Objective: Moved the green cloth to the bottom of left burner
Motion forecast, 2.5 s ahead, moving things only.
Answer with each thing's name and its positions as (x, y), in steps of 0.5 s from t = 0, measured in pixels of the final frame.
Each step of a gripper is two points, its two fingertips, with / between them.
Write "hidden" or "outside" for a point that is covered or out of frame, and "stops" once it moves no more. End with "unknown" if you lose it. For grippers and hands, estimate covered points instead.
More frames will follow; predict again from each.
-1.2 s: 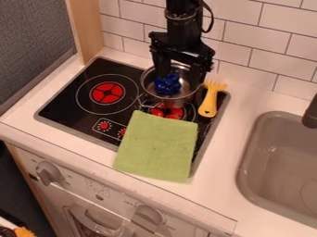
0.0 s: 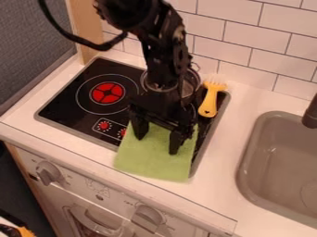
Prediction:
green cloth: (158, 146) (158, 143) (141, 134) (106, 122) (76, 113) (73, 108)
black robot gripper: (139, 139)/(173, 153) (142, 137)/(173, 152) (124, 129)/(155, 141) (88, 117)/(118, 128) (56, 105)/(86, 117) (55, 98)/(84, 110)

